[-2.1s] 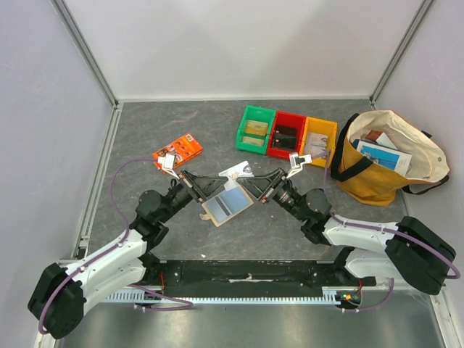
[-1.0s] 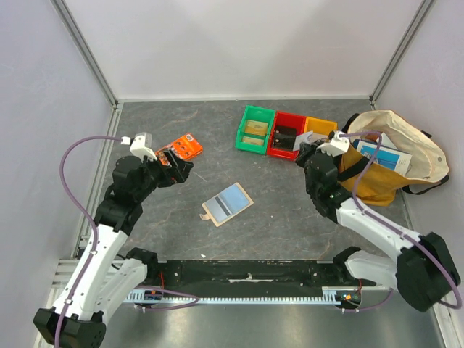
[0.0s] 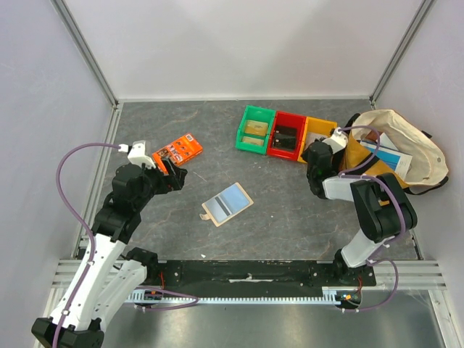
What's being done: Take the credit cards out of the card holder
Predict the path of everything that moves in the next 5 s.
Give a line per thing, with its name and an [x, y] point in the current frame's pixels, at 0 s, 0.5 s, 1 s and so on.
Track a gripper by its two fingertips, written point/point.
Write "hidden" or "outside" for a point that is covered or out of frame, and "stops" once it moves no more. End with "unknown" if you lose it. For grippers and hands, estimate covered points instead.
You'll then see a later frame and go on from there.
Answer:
robot's left gripper: [164, 173]/[185, 170] [165, 174]/[185, 171] [169, 175]/[188, 173] [182, 186]/[198, 183] [196, 215]/[210, 212] [202, 218]/[204, 218] [203, 219]/[203, 219] [203, 219]/[203, 219] [203, 221]/[203, 221] [204, 224]/[204, 224] [206, 224]/[206, 224]
robot's right gripper: [312, 145]/[312, 145] [309, 147]/[315, 151] [303, 139]/[324, 149] [267, 151]/[289, 151] [228, 197]/[246, 186] [213, 215]/[227, 201] [218, 216]/[227, 206] [227, 206]/[234, 199] [222, 206]/[231, 196] [219, 218]/[230, 205] [233, 229]/[244, 219]

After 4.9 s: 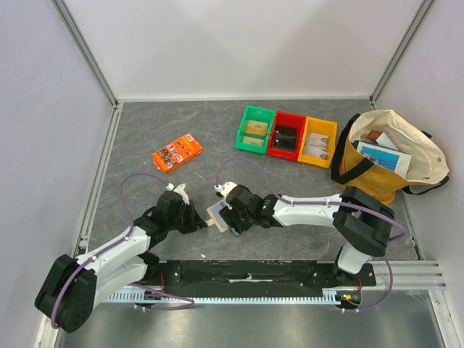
robot's left gripper: [206, 224]/[206, 224] [206, 224]/[206, 224] [206, 224]/[206, 224] [206, 223]/[206, 223] [206, 223]/[206, 223] [206, 223]/[206, 223] [206, 224]/[206, 224] [194, 207]/[202, 205] [206, 191]/[211, 190] [219, 197]/[221, 196] [222, 204]/[225, 203]
robot's right gripper: [231, 229]/[241, 219] [219, 220]/[234, 205] [220, 220]/[232, 208] [222, 215]/[233, 205] [223, 211]/[235, 201] [229, 197]/[243, 189] [230, 197]/[244, 188] [232, 194]/[240, 188] [237, 192]/[239, 191] [237, 196]/[238, 195] [235, 200]/[237, 198]

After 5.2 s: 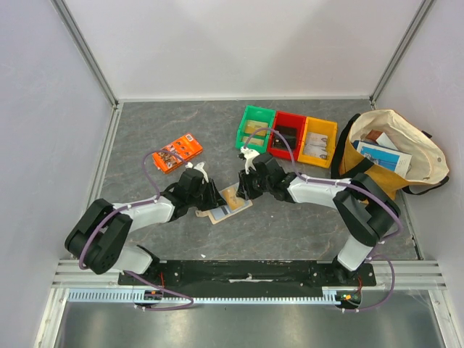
robot's left gripper: [222, 204]/[226, 203] [223, 204]/[226, 203] [223, 204]/[226, 203] [224, 205]/[226, 205] [224, 206]/[224, 206] [220, 212]/[220, 212] [221, 212]/[221, 212] [220, 212]/[220, 212] [220, 212]/[221, 212] [221, 212]/[221, 212] [219, 216]/[219, 216]
robot's right gripper: [237, 194]/[241, 193] [238, 196]/[239, 195] [237, 199]/[237, 198] [236, 199]/[237, 199] [237, 199]/[237, 199] [237, 201]/[237, 200] [227, 199]/[229, 198] [232, 204]/[233, 204] stops

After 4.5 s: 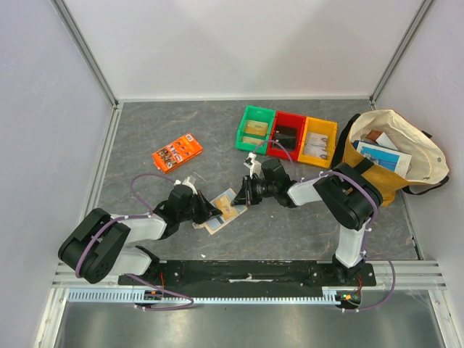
robot's left gripper: [221, 212]/[221, 212] [219, 216]/[219, 216] [215, 217]/[216, 216] [204, 219]/[204, 219] [204, 219]/[204, 219] [205, 218]/[205, 218] [206, 217]/[206, 217] [206, 217]/[206, 217] [207, 217]/[207, 217] [207, 217]/[207, 217] [198, 211]/[198, 211]
robot's right gripper: [232, 204]/[233, 204] [233, 204]/[233, 204] [235, 203]/[238, 203] [234, 203]/[238, 202] [232, 201]/[240, 198] [229, 201]/[236, 197] [229, 199]/[236, 196] [230, 203]/[236, 200] [227, 204]/[232, 202] [206, 214]/[210, 211] [220, 204]/[223, 202]

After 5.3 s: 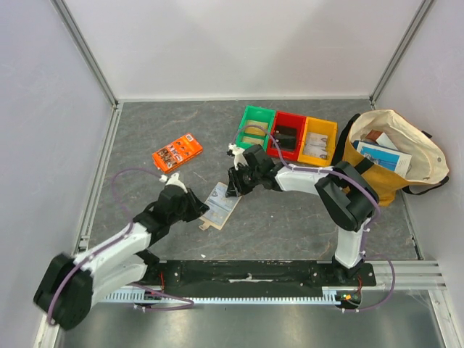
beige card holder: [220, 206] [220, 206] [219, 206] [219, 208] [221, 210] [221, 210] [221, 210] [220, 211] [220, 213] stops
silver credit card: [225, 198] [225, 198] [226, 198] [227, 201] [230, 208] [230, 208] [229, 208] [228, 208] [227, 209] stops
robot's left gripper: [206, 208]/[208, 207] [215, 205]/[218, 204] [217, 201]/[220, 200] [216, 204]/[220, 202] [218, 205]/[221, 204] [218, 207]/[221, 206] [219, 208]/[221, 207] [219, 209]/[222, 208] [221, 211]/[221, 211] stops
robot's right gripper: [227, 196]/[230, 194] [231, 216]/[234, 214] [224, 186]/[230, 183] [233, 203]/[237, 201] [233, 201]/[235, 200] [231, 205]/[233, 204] [233, 202]/[235, 201] [232, 206]/[234, 205] stops

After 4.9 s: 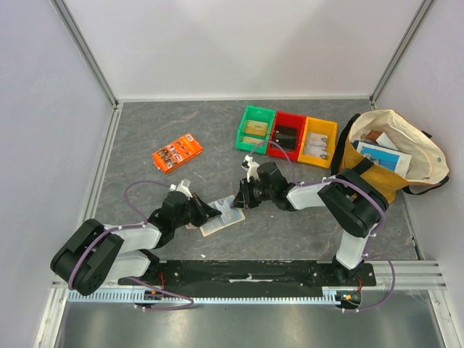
silver credit card: [226, 211] [224, 213] [224, 214] [223, 214] [222, 215] [221, 216] [221, 216] [221, 216] [221, 216] [219, 210] [217, 204]
robot's left gripper: [221, 212]/[221, 212] [218, 217]/[218, 217] [217, 218]/[217, 218] [217, 218]/[217, 218] [216, 219]/[216, 219] [214, 220]/[214, 220] [215, 220]/[215, 220] [213, 221]/[215, 219] [215, 218]/[215, 217] [207, 217]/[207, 217] [207, 207]/[207, 207]
robot's right gripper: [232, 207]/[233, 206] [231, 206]/[233, 206] [226, 207]/[227, 207] [228, 211]/[229, 211] [230, 211]/[231, 211] [231, 211]/[231, 211] [227, 212]/[228, 212] [229, 213]/[230, 212] [229, 213]/[230, 212] [231, 211]/[231, 211] [231, 190]/[238, 184]

